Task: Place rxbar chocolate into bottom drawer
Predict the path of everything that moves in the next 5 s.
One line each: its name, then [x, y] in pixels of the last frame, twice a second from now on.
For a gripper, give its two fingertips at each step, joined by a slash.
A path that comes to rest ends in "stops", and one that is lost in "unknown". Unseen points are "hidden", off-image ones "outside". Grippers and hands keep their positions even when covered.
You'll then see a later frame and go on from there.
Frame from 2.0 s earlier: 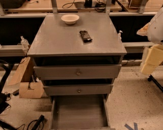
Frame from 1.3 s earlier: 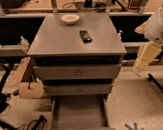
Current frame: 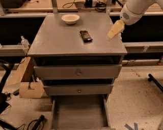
robot gripper with yellow fingers: [107, 39]/[125, 17] [106, 38]/[126, 19] [101, 34]/[127, 24] [89, 28]/[116, 25] [79, 26]/[105, 24] [77, 29]/[103, 25] [75, 34]/[100, 29] [75, 38]/[100, 33] [75, 39]/[99, 34] [79, 38]/[96, 34] [82, 37]/[90, 35]

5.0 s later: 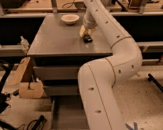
black rxbar chocolate bar: [87, 37] [90, 34] [92, 31] [101, 26] [106, 21] [108, 26] [109, 51] [108, 60] [103, 71] [97, 84] [90, 96]
robot gripper with yellow fingers: [82, 37]/[90, 35] [85, 34]/[93, 32] [88, 31]/[96, 29] [96, 26]/[105, 25] [100, 19]/[108, 19] [102, 23]/[108, 25] [104, 49]/[109, 48] [102, 58]/[107, 57] [97, 69]/[103, 67] [91, 83]/[96, 78] [84, 97]/[89, 90]

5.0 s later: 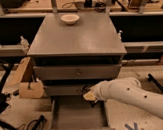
black rxbar chocolate bar: [90, 96] [87, 97] [84, 97] [81, 99] [78, 103] [76, 106] [75, 110] [75, 113] [74, 115] [74, 117] [73, 118]
robot gripper with yellow fingers: [84, 97]/[89, 90] [82, 98]/[87, 90] [79, 99]/[84, 91] [77, 100]/[81, 93] [74, 104]/[78, 97] [72, 108]/[76, 100] [72, 112]/[75, 105] [71, 115]/[74, 108] [71, 116]/[74, 110] [70, 117]/[74, 110] [70, 117]/[75, 108]

